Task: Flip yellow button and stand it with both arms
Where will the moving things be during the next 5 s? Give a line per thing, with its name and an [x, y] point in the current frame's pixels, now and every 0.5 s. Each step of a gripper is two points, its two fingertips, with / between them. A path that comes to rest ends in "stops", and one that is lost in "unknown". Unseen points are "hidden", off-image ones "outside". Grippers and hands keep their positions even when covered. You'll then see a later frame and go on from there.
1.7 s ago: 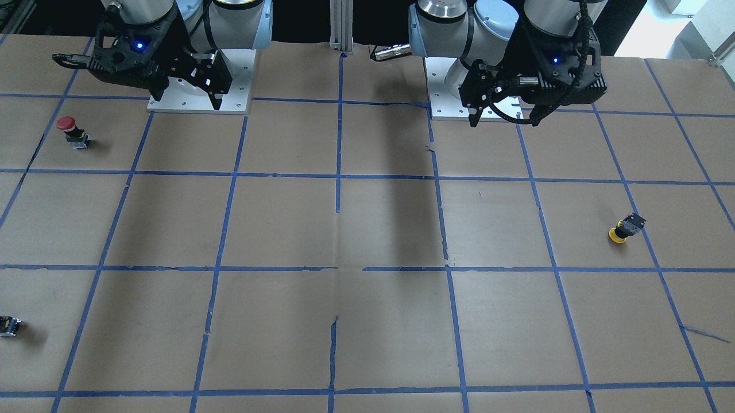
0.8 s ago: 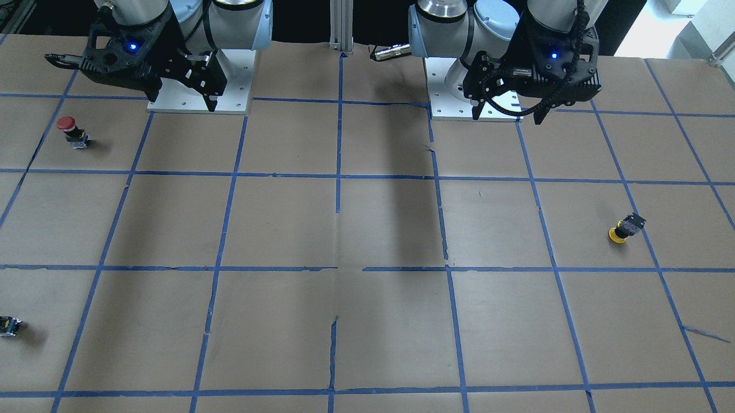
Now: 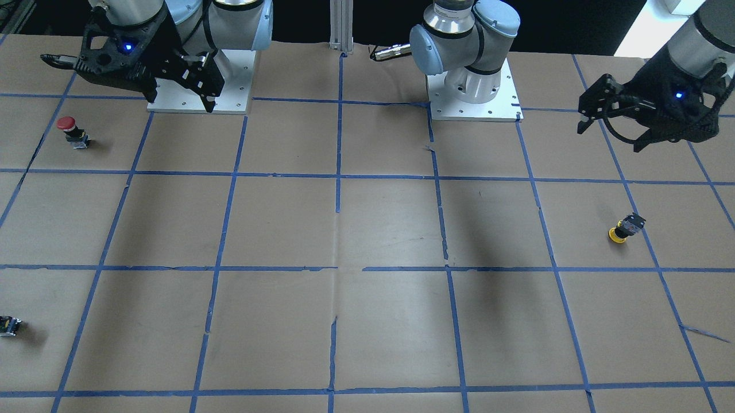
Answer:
yellow push button: [626, 228] [626, 228] [626, 228] [626, 228] [626, 228] [626, 228] [626, 228] [626, 228] [620, 223] [606, 211] [559, 192]
robot's left gripper: [631, 149]/[579, 133] [683, 197]/[638, 172] [696, 229]/[655, 202] [671, 234]/[630, 213] [659, 230]/[621, 209] [647, 228]/[613, 208] [648, 230]/[616, 211] [647, 231]/[617, 214] [641, 229]/[625, 220] [642, 223]/[626, 213] [580, 187]/[565, 176]

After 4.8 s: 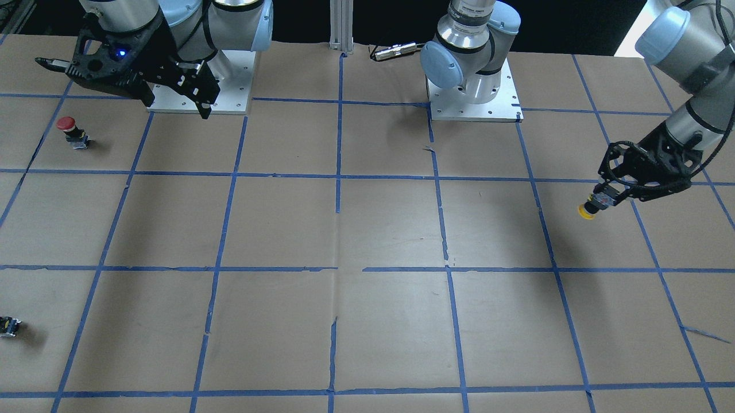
yellow push button: [597, 203] [503, 175] [408, 147] [323, 119] [282, 93] [280, 82] [282, 72] [283, 64] [281, 58] stops
robot's left gripper: [612, 204]/[596, 193] [525, 176]/[512, 164] [431, 155]/[416, 142] [334, 118]/[317, 103] [298, 94]/[284, 76] [294, 87]/[285, 66] [296, 80]/[291, 59] [297, 71]/[294, 48] [296, 68]/[293, 46] stops
robot's right gripper: [203, 115]/[151, 104] [194, 117]/[151, 103] [203, 111]/[180, 91] [232, 104]/[224, 79] [213, 101]/[223, 65] [216, 97]/[230, 51] [224, 99]/[240, 52] [238, 98]/[254, 50] [247, 89]/[262, 39] [252, 78]/[266, 30] [255, 74]/[269, 29]

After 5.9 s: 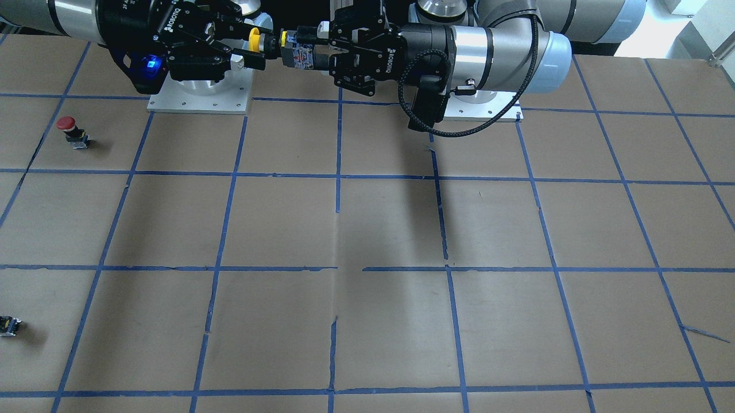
yellow push button: [280, 47] [280, 47] [280, 46] [278, 46] [270, 47] [225, 76] [174, 102] [122, 128] [85, 151] [49, 174] [30, 191]
robot's left gripper: [296, 59]/[293, 36] [296, 59]/[293, 36] [296, 60]/[293, 37] [306, 71]/[301, 21] [337, 98]/[330, 54] [370, 145]/[342, 116] [401, 154]/[349, 138] [495, 154]/[433, 147] [541, 152]/[485, 150] [530, 151]/[477, 151] [523, 147]/[470, 146]
robot's right gripper: [265, 63]/[271, 41] [264, 61]/[270, 40] [263, 61]/[270, 39] [263, 61]/[270, 39] [250, 62]/[257, 41] [207, 85]/[210, 69] [170, 96]/[158, 89] [125, 124]/[104, 125] [82, 151]/[58, 159] [48, 165]/[27, 179] [24, 184]/[7, 200]

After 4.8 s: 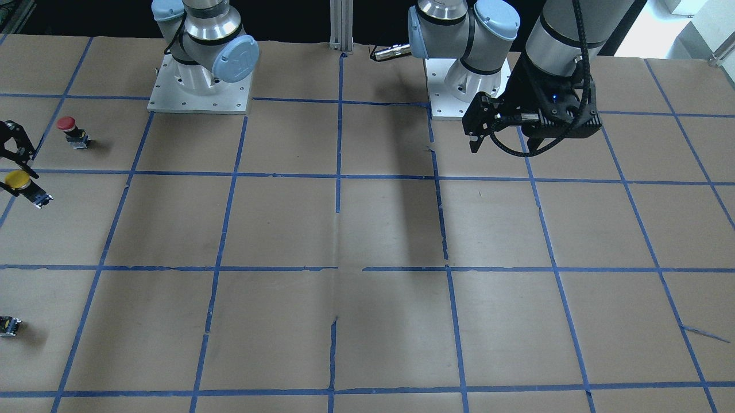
yellow push button: [28, 188] [33, 196] [38, 204] [41, 210] [43, 212] stops
robot's right gripper: [31, 177]/[13, 192] [25, 191]/[10, 207] [38, 196]/[26, 213] [40, 199]/[29, 215] [42, 200]/[32, 217] [43, 200]/[32, 217] [46, 199]/[33, 221] [45, 193]/[24, 225] [25, 178]/outside [48, 162]/outside [117, 159]/[64, 159]

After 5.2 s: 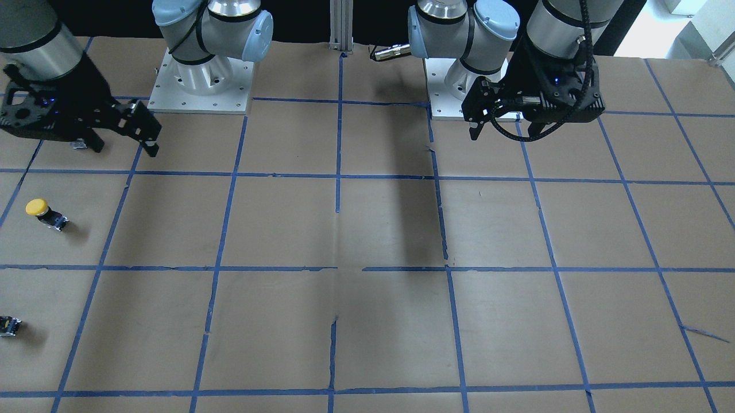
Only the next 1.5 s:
robot's right gripper: [154, 152]/[103, 147] [200, 122]/[147, 112] [203, 119]/[150, 108] [199, 116]/[146, 106]

